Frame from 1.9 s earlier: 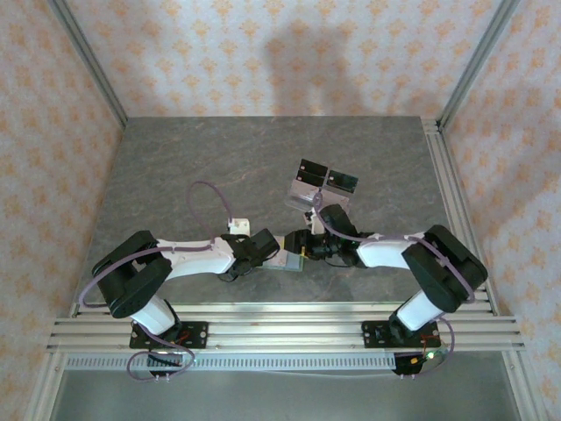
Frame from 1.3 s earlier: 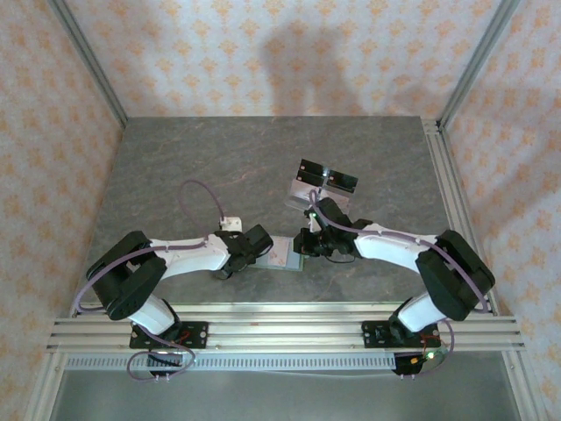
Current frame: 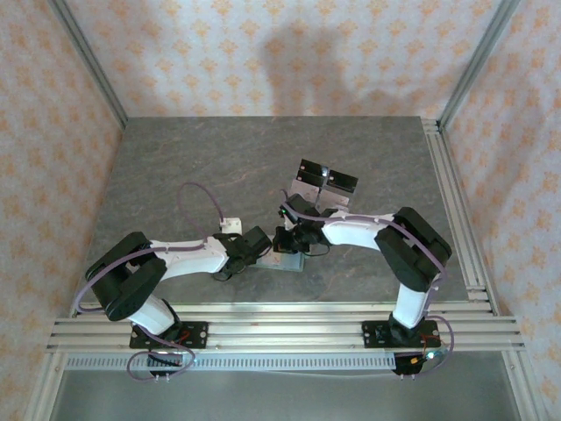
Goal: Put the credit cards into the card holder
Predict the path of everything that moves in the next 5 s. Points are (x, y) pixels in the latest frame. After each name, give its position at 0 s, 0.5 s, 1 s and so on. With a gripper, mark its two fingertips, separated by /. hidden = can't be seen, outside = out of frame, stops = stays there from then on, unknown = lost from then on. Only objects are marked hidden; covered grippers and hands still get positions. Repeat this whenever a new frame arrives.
green card holder with clear sleeves: (277, 253) (277, 253) (277, 253) (277, 253) (277, 253) (281, 252) (285, 251) (287, 249) stops
robot's left gripper: (213, 250)/(243, 248) (213, 250)/(243, 248) (213, 250)/(243, 248) (213, 250)/(243, 248) (213, 250)/(244, 248) (212, 250)/(243, 248) (212, 250)/(243, 249) (214, 251)/(245, 250) (215, 250)/(246, 249) (218, 246)/(249, 245) (224, 246)/(255, 247)
robot's right gripper: (276, 249)/(276, 249) (283, 245)/(284, 245) (285, 250)/(286, 250) (280, 249)/(281, 249) (274, 249)/(280, 249) (287, 252)/(293, 252) (298, 239)/(303, 239) (284, 247)/(296, 247) (278, 249)/(289, 249) (287, 232)/(301, 231) (292, 233)/(307, 231)

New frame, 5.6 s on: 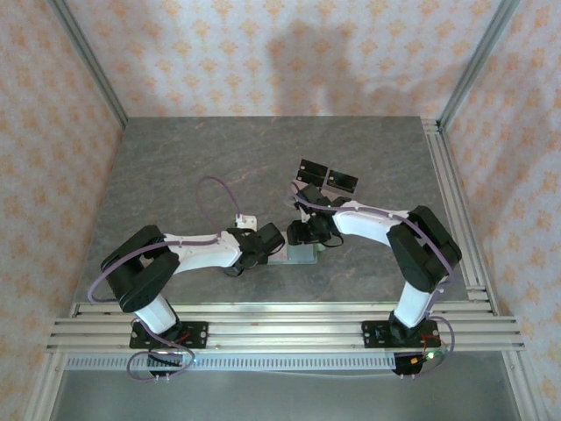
robot's left gripper: (226, 246)/(256, 248) (226, 246)/(257, 248) (237, 242)/(270, 243) (252, 244)/(284, 246) (253, 248)/(285, 253) (254, 249)/(286, 255) (261, 248)/(292, 255) (253, 249)/(285, 254) (251, 250)/(282, 254) (250, 250)/(282, 253) (226, 244)/(260, 243)
robot's right gripper: (293, 240)/(307, 238) (284, 240)/(297, 240) (282, 240)/(295, 241) (283, 239)/(296, 240) (282, 239)/(295, 240) (281, 240)/(294, 241) (280, 240)/(294, 241) (281, 240)/(294, 241) (285, 234)/(299, 236) (284, 241)/(298, 243) (258, 238)/(271, 240)

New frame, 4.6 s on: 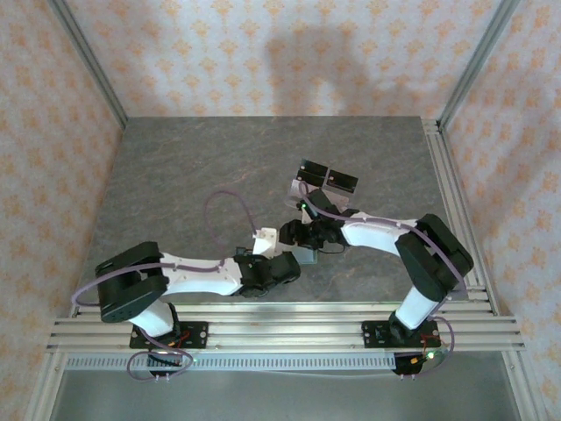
robot's left gripper: (250, 249)/(281, 252) (221, 244)/(255, 242) (216, 245)/(250, 243) (221, 236)/(253, 232) (225, 236)/(257, 233) stops
robot's right gripper: (282, 239)/(295, 242) (256, 241)/(269, 243) (261, 213)/(274, 215) (316, 204)/(329, 200) (329, 200)/(339, 196) (330, 203)/(339, 199) (332, 205)/(341, 201) (332, 206)/(337, 204) (333, 206)/(336, 204) (329, 206)/(329, 206) (325, 200)/(325, 200)

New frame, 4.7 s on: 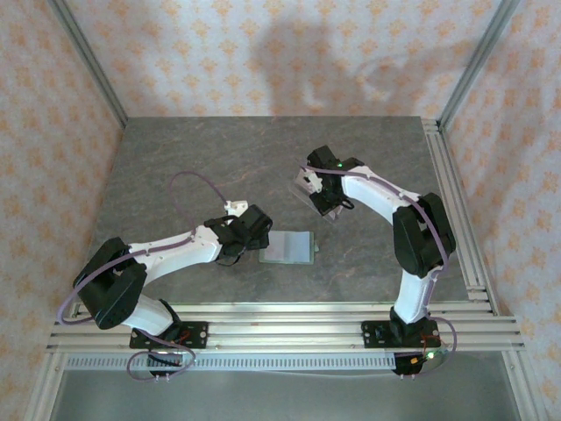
pale pink credit card: (329, 205) (321, 204) (313, 206) (304, 224) (298, 236) (295, 240) (292, 242) (289, 243) (287, 244) stops
robot's left gripper: (227, 236)/(259, 233) (229, 234)/(260, 232) (238, 233)/(269, 234) (238, 240)/(269, 244) (234, 242)/(265, 244) stops
robot's right gripper: (326, 204)/(326, 204) (324, 194)/(324, 194) (320, 209)/(320, 209) (308, 230)/(308, 230) (304, 236)/(304, 236) (301, 240)/(301, 240) (299, 242)/(299, 242) (297, 244)/(297, 244) (298, 248)/(298, 248) (294, 248)/(294, 248) (290, 246)/(290, 246)

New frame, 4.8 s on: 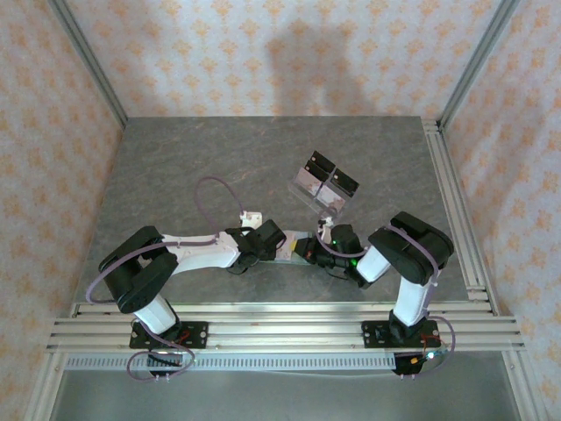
pale pink credit card: (284, 246) (282, 245) (280, 245) (280, 245) (280, 246) (277, 246) (272, 246) stops
robot's left gripper: (235, 243)/(265, 244) (235, 243)/(265, 244) (222, 238)/(254, 237) (215, 244)/(246, 243) stops
robot's right gripper: (292, 247)/(292, 247) (286, 242)/(290, 245) (294, 234)/(303, 237) (286, 246)/(298, 247) (282, 245)/(293, 246) (274, 242)/(286, 243) (271, 243)/(283, 243) (284, 242)/(284, 242) (285, 247)/(285, 247) (282, 248)/(282, 248) (279, 248)/(279, 248)

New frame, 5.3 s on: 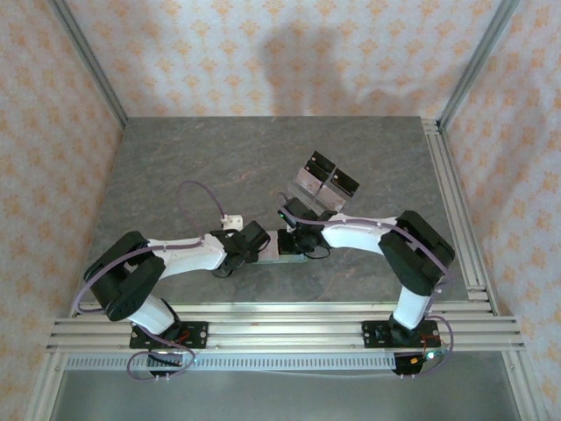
robot's left gripper: (216, 248)/(247, 247) (212, 247)/(243, 245) (214, 246)/(244, 245) (214, 246)/(244, 245) (214, 246)/(245, 245) (214, 246)/(245, 245) (214, 246)/(244, 245) (213, 246)/(243, 245) (212, 246)/(243, 245) (215, 241)/(247, 239) (236, 247)/(268, 249)
robot's right gripper: (282, 248)/(283, 248) (292, 247)/(292, 247) (285, 243)/(285, 243) (284, 246)/(284, 246) (281, 247)/(281, 247) (276, 247)/(276, 247) (277, 232)/(290, 230) (281, 236)/(295, 232) (279, 241)/(292, 238) (270, 241)/(283, 241) (268, 241)/(281, 241)

